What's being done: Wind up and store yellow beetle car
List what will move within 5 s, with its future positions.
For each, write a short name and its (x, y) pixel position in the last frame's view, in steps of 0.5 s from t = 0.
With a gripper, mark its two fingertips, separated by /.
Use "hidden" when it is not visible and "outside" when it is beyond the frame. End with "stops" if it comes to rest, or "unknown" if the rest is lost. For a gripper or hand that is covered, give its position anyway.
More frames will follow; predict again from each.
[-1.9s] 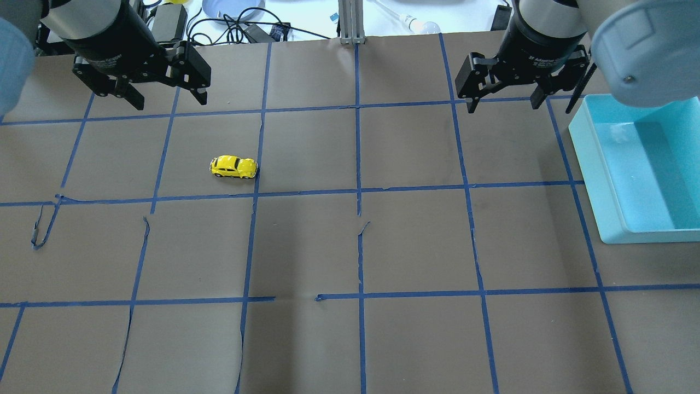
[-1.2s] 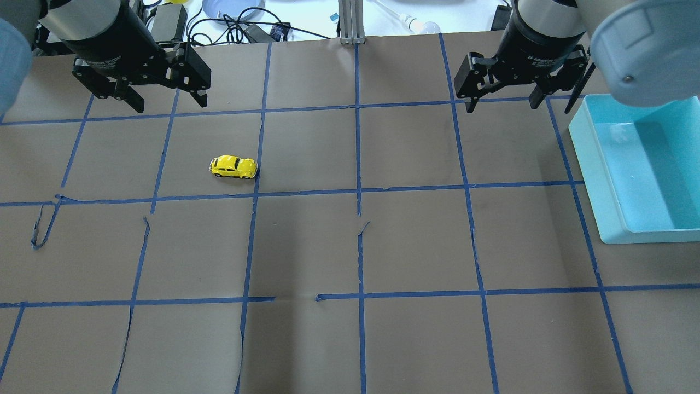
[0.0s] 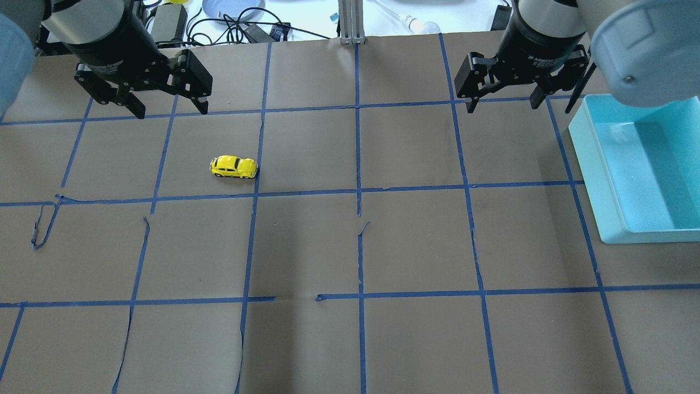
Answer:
robot's left gripper: (148, 113)/(205, 108) (151, 112)/(207, 109) (155, 98)/(209, 99) (163, 100)/(214, 105) (187, 104)/(225, 123) (211, 114)/(226, 143) (228, 132)/(225, 165) (237, 143)/(229, 175) (236, 148)/(229, 178) (235, 153)/(231, 176) (234, 157)/(231, 171)

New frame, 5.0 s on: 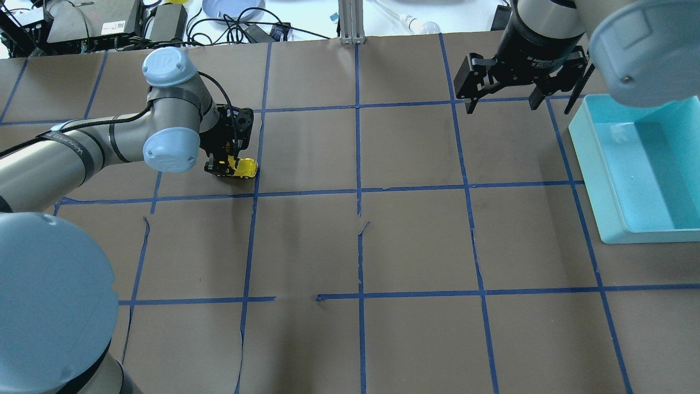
yellow toy beetle car: (233, 167) (231, 165) (226, 165) (222, 166) (212, 168) (187, 170) (159, 173) (163, 175) (210, 175) (419, 176) (503, 176)
robot's left gripper: (234, 157)/(231, 171) (233, 156)/(230, 170) (222, 154)/(221, 169) (221, 156)/(220, 171) (213, 157)/(211, 171) (190, 160)/(188, 174) (162, 164)/(158, 178) (152, 159)/(147, 183) (151, 151)/(145, 182) (174, 140)/(171, 173) (206, 130)/(215, 163)

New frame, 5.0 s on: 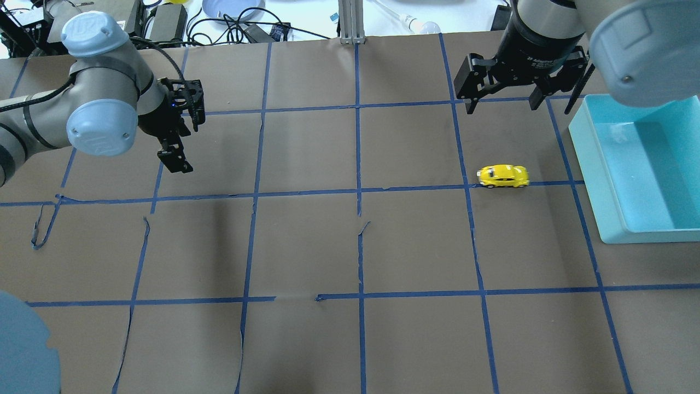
yellow toy beetle car: (502, 176) (520, 177) (539, 177) (552, 177) stops
robot's left gripper: (204, 130)/(212, 164) (208, 120)/(234, 147) (176, 117)/(226, 128) (152, 116)/(209, 124) (138, 114)/(196, 119) (134, 114)/(191, 117) (129, 110)/(187, 114) stops
robot's right gripper: (471, 108)/(530, 105) (472, 107)/(531, 104) (476, 105)/(535, 102) (474, 107)/(533, 104) (475, 112)/(533, 108) (474, 116)/(531, 112) (473, 122)/(529, 117) (484, 122)/(537, 114) (518, 125)/(564, 110) (531, 159)/(568, 141) (539, 191)/(554, 159)

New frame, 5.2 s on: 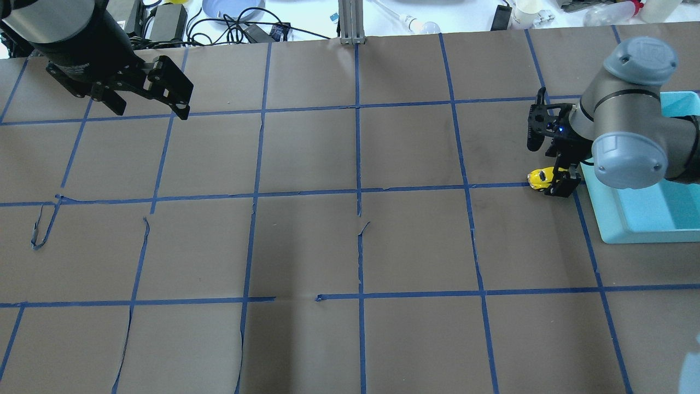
yellow toy beetle car: (552, 177) (552, 177) (552, 177) (552, 177) (552, 177) (552, 177) (552, 176) (547, 152) (552, 137) (584, 154) (616, 172)
robot's right gripper: (549, 191)/(551, 156) (561, 190)/(555, 155) (561, 186)/(555, 151) (566, 186)/(558, 152) (564, 189)/(555, 155) (561, 190)/(551, 160) (557, 183)/(553, 167) (545, 165)/(540, 149) (563, 134)/(558, 117) (648, 140)/(639, 124) (661, 180)/(653, 164)

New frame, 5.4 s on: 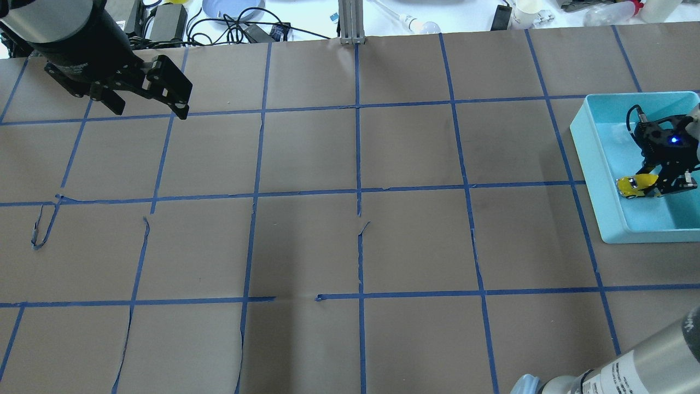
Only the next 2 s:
robot's right gripper: (649, 191)/(642, 175) (660, 183)/(651, 153) (670, 134)/(676, 95) (606, 86)/(638, 56) (489, 90)/(543, 76)

